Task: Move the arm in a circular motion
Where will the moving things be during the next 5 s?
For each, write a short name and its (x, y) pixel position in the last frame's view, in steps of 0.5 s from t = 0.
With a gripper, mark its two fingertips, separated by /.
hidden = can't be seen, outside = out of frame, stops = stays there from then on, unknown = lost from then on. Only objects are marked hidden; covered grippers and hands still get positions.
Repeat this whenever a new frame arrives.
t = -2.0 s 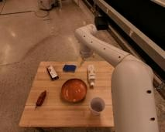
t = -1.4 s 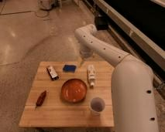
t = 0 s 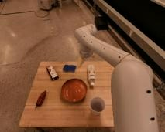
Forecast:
robot's right gripper: (92, 61)/(79, 68) (94, 61)/(80, 67) (107, 58)/(92, 64) (120, 62)/(104, 66) (124, 69)/(107, 73) (123, 82)/(105, 88) (111, 89)/(93, 98) (87, 87)/(74, 103) (72, 81)/(63, 97) (73, 65)/(63, 78) (86, 58)/(74, 69)

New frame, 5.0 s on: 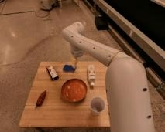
robot's right gripper: (86, 58)/(74, 69) (104, 57)/(90, 64) (118, 59)/(102, 64) (129, 67)/(112, 70) (131, 77)/(112, 82) (125, 89)/(106, 96) (110, 88)/(93, 99) (91, 82)/(78, 96) (78, 76)/(68, 91) (77, 66)/(68, 79) (87, 59)/(76, 69)

